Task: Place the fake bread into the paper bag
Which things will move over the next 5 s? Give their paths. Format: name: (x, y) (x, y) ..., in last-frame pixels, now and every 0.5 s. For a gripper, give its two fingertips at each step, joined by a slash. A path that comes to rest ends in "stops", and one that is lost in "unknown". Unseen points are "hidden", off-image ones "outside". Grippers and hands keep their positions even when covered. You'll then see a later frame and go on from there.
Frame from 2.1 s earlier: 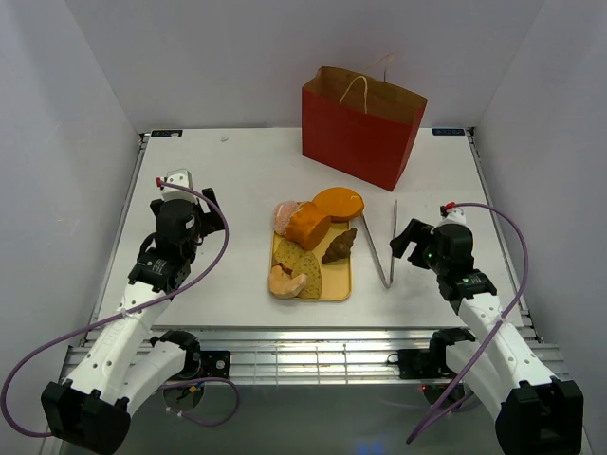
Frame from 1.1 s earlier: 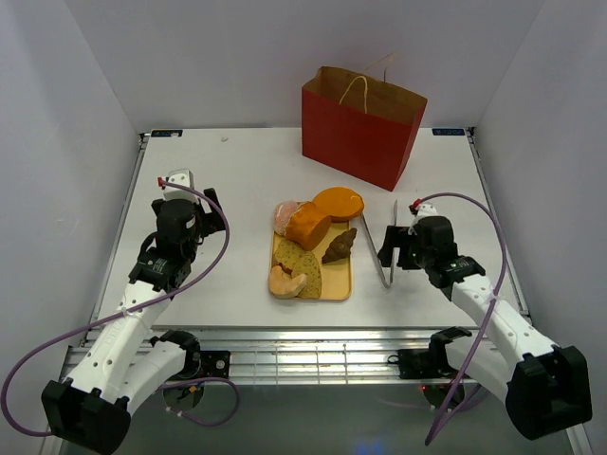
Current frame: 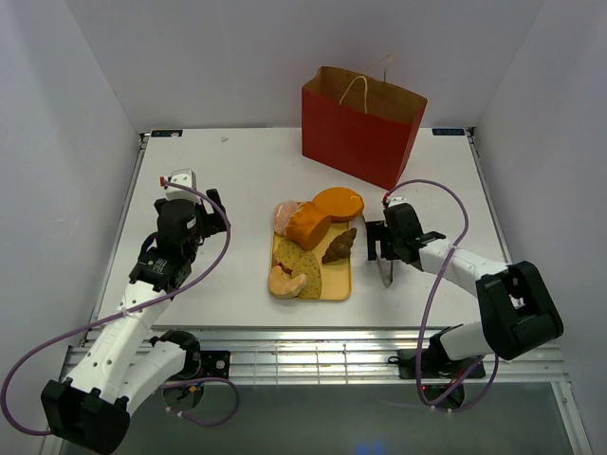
metal tongs: (383, 246) (383, 246) (383, 246) (383, 246) (384, 246) (388, 237) (394, 231) (395, 229) (386, 225) (378, 223) (374, 225)
robot's right gripper: (371, 251)/(398, 249) (370, 251)/(398, 249) (365, 246)/(393, 245) (369, 247)/(393, 246) (375, 252)/(395, 251) (378, 240)/(398, 240) (386, 238)/(407, 237) (384, 233)/(404, 232) (372, 230)/(391, 229) (368, 228)/(386, 228) (366, 230)/(383, 230)

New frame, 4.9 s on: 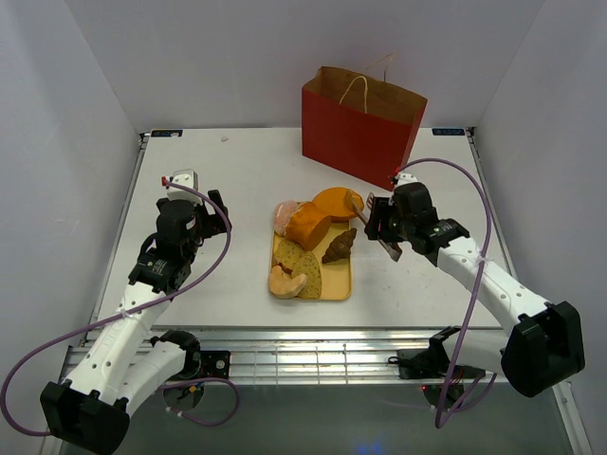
metal tongs: (375, 225) (372, 226) (372, 225) (374, 209) (381, 190) (387, 151) (407, 118) (431, 117) (423, 132) (417, 132) (417, 131)
flat oval orange bread: (338, 204) (338, 204) (336, 203) (336, 185) (339, 160) (340, 109) (365, 68) (399, 72) (389, 95) (380, 95) (377, 99)
robot's right gripper: (366, 229)/(384, 229) (362, 230)/(377, 230) (365, 229)/(373, 230) (369, 213)/(376, 213) (376, 195)/(383, 195) (380, 154)/(388, 154) (395, 120)/(403, 121) (430, 115)/(437, 117) (416, 136)/(422, 138) (410, 136)/(416, 138) (407, 135)/(419, 138)

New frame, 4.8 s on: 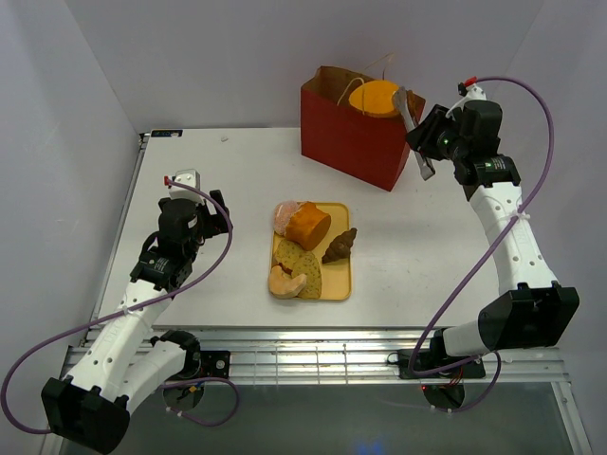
metal tongs: (415, 133) (419, 129) (420, 140) (406, 171) (380, 214) (361, 243) (352, 256) (345, 261) (341, 259) (344, 254) (347, 236)
orange muffin-shaped bread: (307, 226) (307, 226) (307, 226) (307, 226) (307, 226) (307, 226) (307, 226) (307, 225) (308, 222) (309, 219) (310, 199)
robot's right gripper: (407, 136)/(416, 139) (410, 131)/(422, 135) (413, 135)/(426, 138) (392, 183)/(404, 184) (371, 219)/(382, 217) (354, 251)/(364, 248) (343, 263)/(354, 260) (338, 267)/(349, 265) (331, 265)/(342, 263) (339, 259)/(345, 258) (347, 253)/(353, 252)

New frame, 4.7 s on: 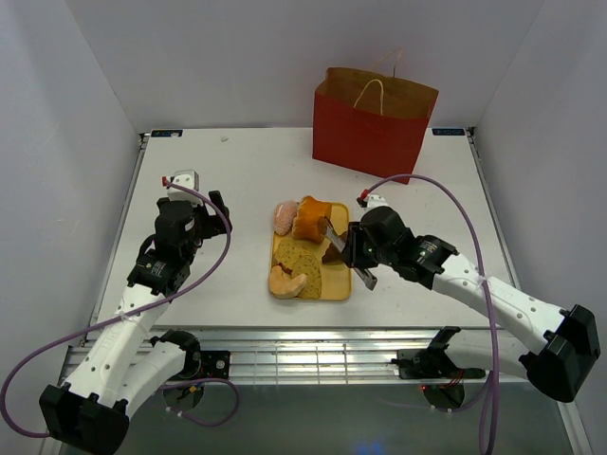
metal tongs: (347, 253) (346, 221) (346, 188) (349, 155) (381, 116) (377, 104) (379, 119) (378, 110) (372, 126) (360, 170) (361, 224)
orange muffin-shaped bread: (311, 219) (309, 181) (307, 143) (309, 106) (353, 72) (348, 64) (350, 85) hidden hidden hidden hidden
robot's right gripper: (341, 256)/(347, 255) (350, 247)/(355, 247) (342, 210)/(347, 210) (342, 154)/(347, 153) (377, 115)/(382, 115) (369, 106)/(374, 107) (372, 123)/(377, 125) (369, 114)/(380, 117) (369, 115)/(380, 116) (352, 177)/(364, 175) (354, 234)/(367, 230)

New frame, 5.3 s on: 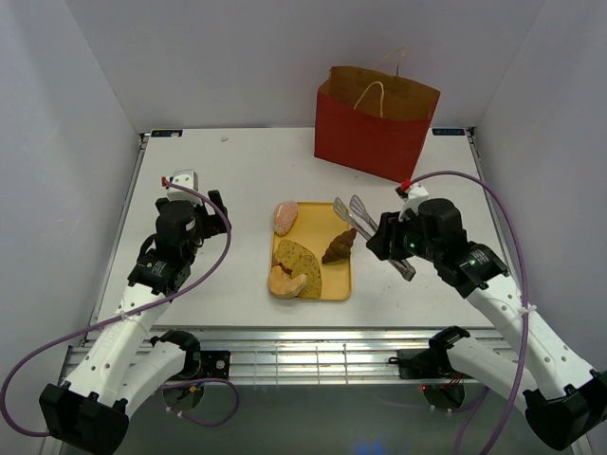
metal tongs: (375, 236) (382, 250) (381, 254) (375, 255) (378, 229) (390, 183) (401, 137) (426, 120) (443, 115) (429, 110) (429, 108)
dark brown croissant: (340, 246) (340, 246) (340, 246) (339, 246) (344, 216) (355, 163) (366, 109) (394, 92) (414, 92) (400, 95) hidden
robot's right gripper: (367, 243)/(381, 239) (375, 256)/(390, 255) (371, 260)/(387, 259) (365, 260)/(379, 260) (367, 257)/(372, 257) (366, 216)/(371, 216) (379, 143)/(386, 144) (442, 112)/(448, 115) (439, 118)/(443, 120) (418, 108)/(427, 115) (418, 106)/(429, 112)

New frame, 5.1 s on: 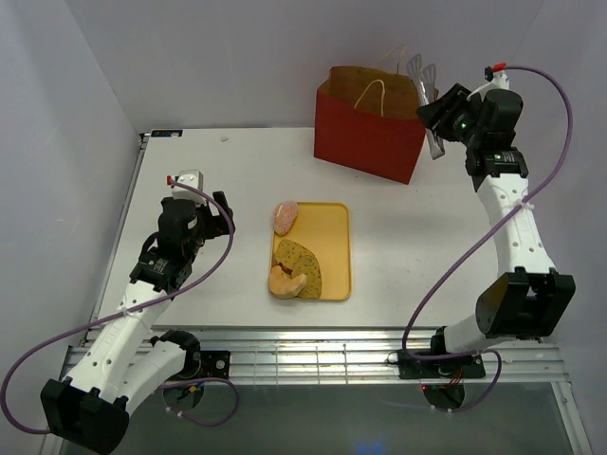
metal tongs: (429, 107) (419, 158) (382, 227) (366, 256) (357, 277) (354, 290) (360, 277) (368, 263) (370, 212) (349, 124) (397, 70)
speckled bread slice: (306, 276) (306, 276) (306, 276) (306, 276) (306, 276) (307, 275) (314, 261) (323, 241) (327, 181) (310, 83) (374, 25)
pale crescent roll: (286, 283) (286, 283) (286, 283) (286, 283) (286, 283) (287, 283) (290, 283) (298, 279) stops
robot's right gripper: (419, 110)/(431, 116) (409, 162)/(421, 165) (373, 232)/(384, 231) (348, 274)/(358, 270) (349, 290)/(359, 286) (350, 296)/(354, 294) (355, 286)/(359, 284) (363, 266)/(367, 265) (365, 217)/(369, 217) (344, 130)/(350, 129) (388, 74)/(393, 75)

